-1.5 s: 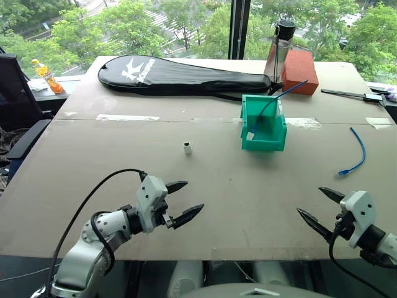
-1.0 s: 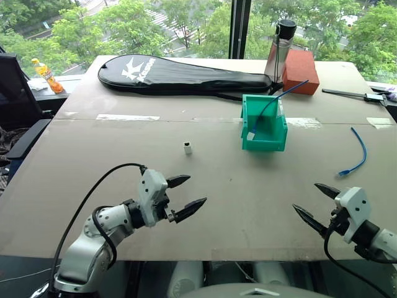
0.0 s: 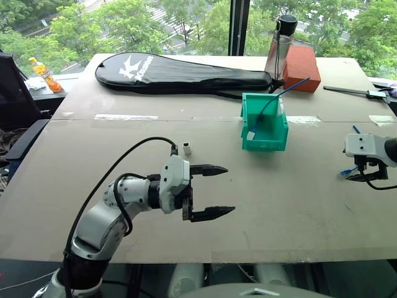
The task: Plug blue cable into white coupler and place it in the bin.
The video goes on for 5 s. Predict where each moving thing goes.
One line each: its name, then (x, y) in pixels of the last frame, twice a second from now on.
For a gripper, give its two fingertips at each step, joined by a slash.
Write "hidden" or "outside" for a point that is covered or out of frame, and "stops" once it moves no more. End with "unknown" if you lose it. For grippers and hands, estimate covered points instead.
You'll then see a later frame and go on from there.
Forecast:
blue network cable: (361, 155) (353, 155) (345, 155) (318, 158) (277, 170) (281, 170) (278, 169) (280, 171) (285, 168) (296, 135) (293, 133)
left gripper: (228, 170)/(235, 207) (222, 168)/(231, 203) (216, 165)/(227, 198) (201, 161)/(210, 191) (196, 164)/(206, 192) (214, 163)/(223, 192) (241, 163)/(249, 189) (247, 170)/(252, 185) (256, 168)/(257, 173) (261, 142)/(261, 148) (259, 141)/(260, 148)
right gripper: (343, 151)/(345, 179) (332, 156)/(333, 175) (321, 161)/(321, 171) (292, 165)/(290, 170) (251, 176)/(251, 181) (247, 150)/(240, 179) (308, 173)/(297, 206) (316, 181)/(300, 210) (313, 181)/(292, 202) (264, 141)/(261, 145) (261, 138)/(259, 143)

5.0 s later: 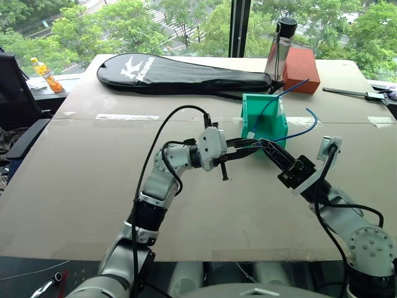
blue network cable: (293, 133) (294, 132) (295, 131) (296, 132) (295, 128) (286, 113) (261, 105) (228, 117) (215, 127) (213, 131) (213, 134)
white coupler: hidden hidden (184, 148) (184, 148) (189, 150) (213, 157) (231, 167) (232, 170) stops
left gripper: (259, 141)/(260, 148) (217, 137)/(225, 146) (176, 133)/(190, 145) (179, 138)/(190, 152) (188, 143)/(196, 157) (215, 154)/(219, 162) (233, 166)/(236, 173) (234, 167)/(237, 176) stops
right gripper: (261, 138)/(259, 143) (259, 140)/(258, 144) (257, 142)/(256, 146) (259, 143)/(257, 147) (259, 144)/(257, 147) (253, 144)/(251, 148) (247, 149)/(244, 153) (235, 157)/(234, 162) (228, 161)/(229, 166) (229, 163)/(230, 169) (230, 165)/(231, 171)

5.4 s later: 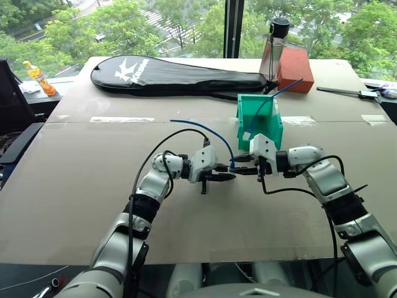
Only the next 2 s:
blue network cable: (211, 132) (213, 86) (251, 73) (248, 91) (245, 105)
white coupler: (231, 171) (244, 131) (262, 122) (256, 130) (252, 136)
left gripper: (233, 168)/(236, 177) (247, 129)/(249, 134) (265, 120)/(267, 125) (251, 106)/(261, 117) (223, 106)/(239, 119)
right gripper: (230, 160)/(229, 170) (292, 124)/(272, 147) (341, 157)/(313, 174) (340, 146)/(314, 164) (339, 139)/(315, 159)

